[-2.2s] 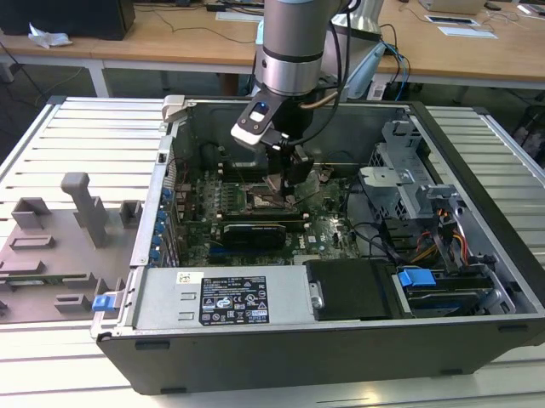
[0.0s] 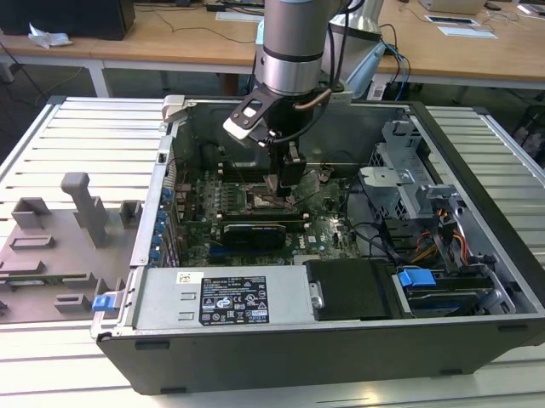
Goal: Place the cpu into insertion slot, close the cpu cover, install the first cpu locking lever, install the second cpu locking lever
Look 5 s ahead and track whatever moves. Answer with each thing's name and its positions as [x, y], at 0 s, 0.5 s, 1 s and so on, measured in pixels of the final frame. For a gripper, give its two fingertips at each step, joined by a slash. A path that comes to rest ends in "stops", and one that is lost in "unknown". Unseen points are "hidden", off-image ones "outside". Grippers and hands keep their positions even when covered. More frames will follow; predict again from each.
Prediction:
square silver CPU: [278, 183] [278, 182] [278, 180] [278, 180] [277, 181] [276, 183] [276, 185] [272, 189] [268, 193] stops
gripper: [283, 195]/[276, 178] [282, 195]/[277, 178] [281, 195]/[277, 177] [279, 192]/[277, 174] [279, 192]/[277, 174] [279, 193]/[277, 175] [278, 198]/[276, 180] [272, 199]/[271, 181] [268, 204]/[267, 185] stops

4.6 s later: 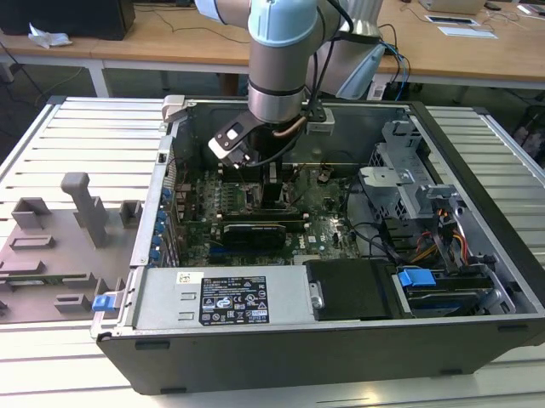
gripper: [268, 207]/[266, 189] [267, 207]/[266, 189] [267, 208]/[266, 190] [267, 208]/[266, 190] [267, 209]/[265, 188] [266, 208]/[264, 187] [265, 207]/[264, 186] [266, 200]/[265, 184] [267, 188]/[266, 183] [268, 171]/[268, 171] [269, 157]/[269, 157]

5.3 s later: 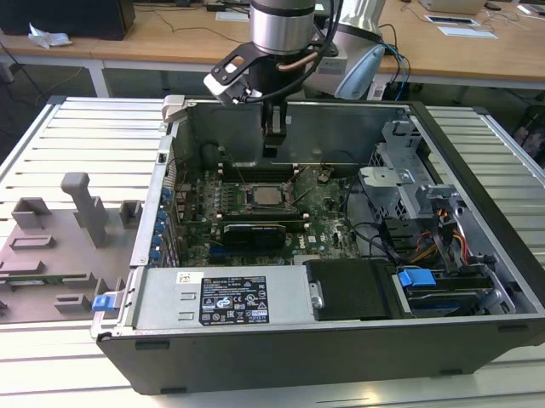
gripper: [269, 157]/[269, 156] [269, 157]/[269, 156] [270, 156]/[270, 156] [277, 156]/[277, 156] [284, 156]/[284, 156] [297, 156]/[297, 156] [305, 156]/[305, 156] [313, 157]/[313, 156] [321, 157]/[321, 156] [330, 157]/[330, 156] [339, 157]/[339, 156]

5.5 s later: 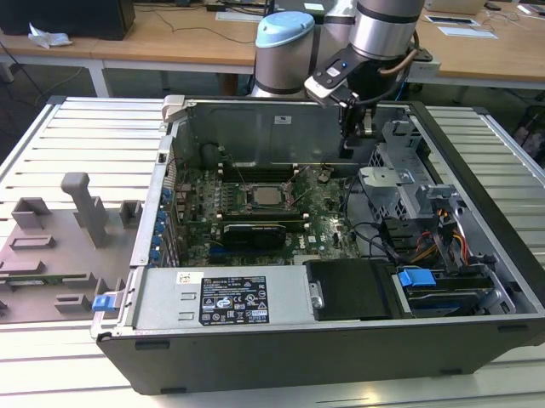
gripper: [344, 157]/[344, 157] [345, 160]/[345, 159] [345, 161]/[345, 161] [344, 163]/[344, 163] [343, 167]/[343, 167] [341, 173]/[341, 173] [339, 180]/[339, 180] [338, 182]/[338, 182] [333, 183]/[333, 182] [325, 183]/[325, 182] [318, 183]/[318, 182]

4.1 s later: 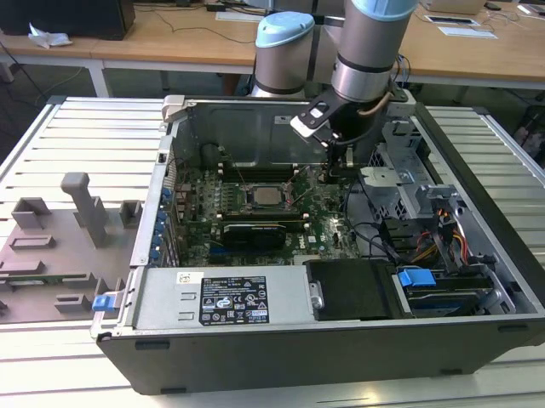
gripper: [331, 183]/[331, 182] [324, 183]/[324, 182] [317, 183]/[317, 182] [315, 181]/[315, 181] [317, 175]/[317, 175] [317, 171]/[317, 171] [317, 171]/[317, 171] [315, 171]/[315, 171] [305, 171]/[305, 171] [297, 171]/[297, 171] [291, 171]/[290, 171]

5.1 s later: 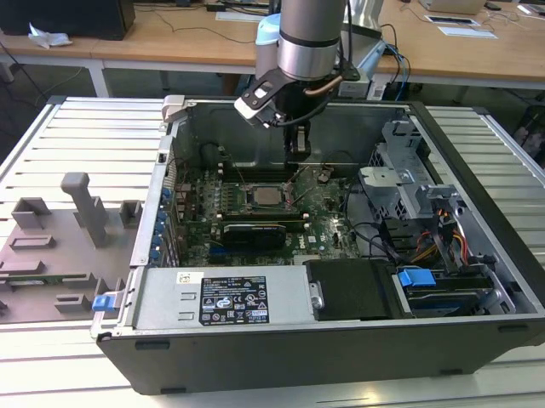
gripper: [290, 171]/[290, 171] [285, 171]/[285, 171] [280, 171]/[280, 171] [277, 171]/[277, 171] [271, 171]/[271, 171] [267, 171]/[267, 171] [262, 171]/[262, 171] [258, 171]/[258, 171] [253, 171]/[253, 171] [249, 171]/[249, 171] [245, 171]/[245, 171]

